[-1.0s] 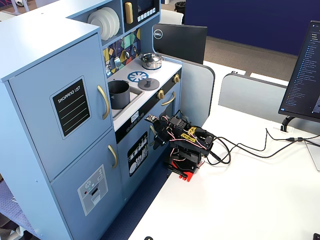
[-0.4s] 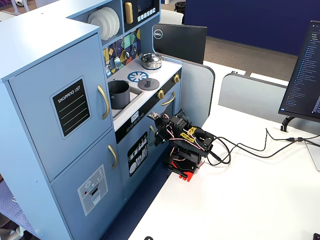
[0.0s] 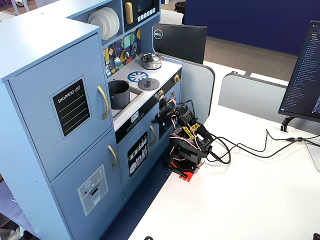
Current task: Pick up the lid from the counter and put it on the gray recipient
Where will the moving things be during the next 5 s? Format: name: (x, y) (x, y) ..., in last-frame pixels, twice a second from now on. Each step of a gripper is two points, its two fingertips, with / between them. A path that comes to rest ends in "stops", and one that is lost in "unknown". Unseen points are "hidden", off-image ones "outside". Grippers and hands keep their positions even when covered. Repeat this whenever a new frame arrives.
gray round lid with knob: (149, 84) (149, 84) (149, 84) (149, 84) (149, 84) (150, 83) (147, 76) (130, 72) (119, 78) (117, 84) (117, 86)
black robot gripper: (151, 122)/(156, 119) (145, 86)/(157, 83) (142, 82)/(157, 79) (140, 82)/(155, 78) (140, 82)/(153, 79) (147, 80)/(151, 79) (144, 74)/(148, 74) (126, 71)/(130, 68) (116, 76)/(119, 73) (113, 82)/(116, 80) (113, 85)/(116, 83)

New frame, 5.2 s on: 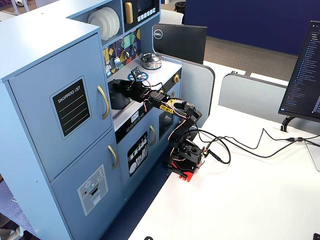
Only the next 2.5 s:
black robot gripper: (113, 86)/(116, 83) (110, 89)/(114, 82) (125, 94)/(132, 89) (141, 122)/(144, 119) (151, 143)/(152, 141) (154, 148)/(155, 146)

